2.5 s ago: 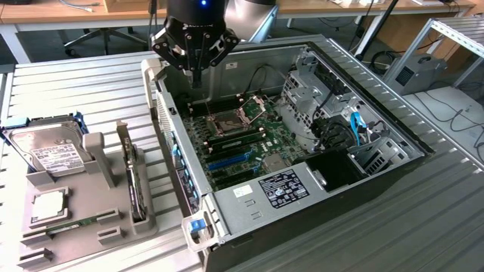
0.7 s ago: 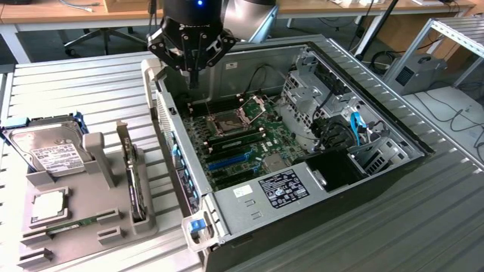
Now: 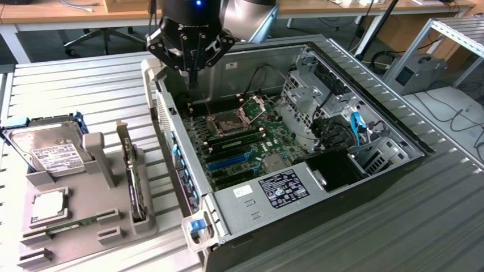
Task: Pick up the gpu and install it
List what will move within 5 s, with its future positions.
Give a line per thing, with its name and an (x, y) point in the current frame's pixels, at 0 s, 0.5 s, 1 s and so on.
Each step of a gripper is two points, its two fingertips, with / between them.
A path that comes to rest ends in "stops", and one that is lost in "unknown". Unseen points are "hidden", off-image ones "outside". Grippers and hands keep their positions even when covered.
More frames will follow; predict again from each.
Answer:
gripper: (193, 85)/(192, 85) (192, 85)/(192, 85) (191, 85)/(191, 85) (191, 85)/(190, 85) (190, 86)/(190, 86) (189, 86)/(189, 86) (186, 86)/(186, 86) (184, 87)/(184, 87) stops

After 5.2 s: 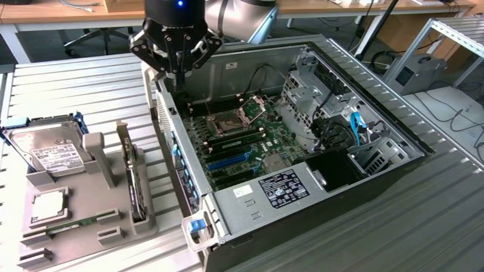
gripper: (181, 87)/(180, 87) (180, 87)/(179, 87) (179, 88)/(178, 88) (178, 88)/(177, 88) (177, 88)/(176, 88) (175, 88)/(175, 88) (174, 88)/(173, 88) (172, 89)/(172, 89) (171, 89)/(171, 89) stops

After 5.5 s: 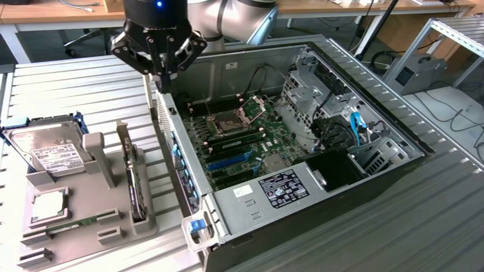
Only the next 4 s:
gripper: (167, 90)/(167, 90) (166, 90)/(165, 90) (164, 90)/(164, 90) (163, 90)/(163, 90) (161, 91)/(161, 91) (159, 91)/(158, 91) (156, 91)/(156, 91) stops

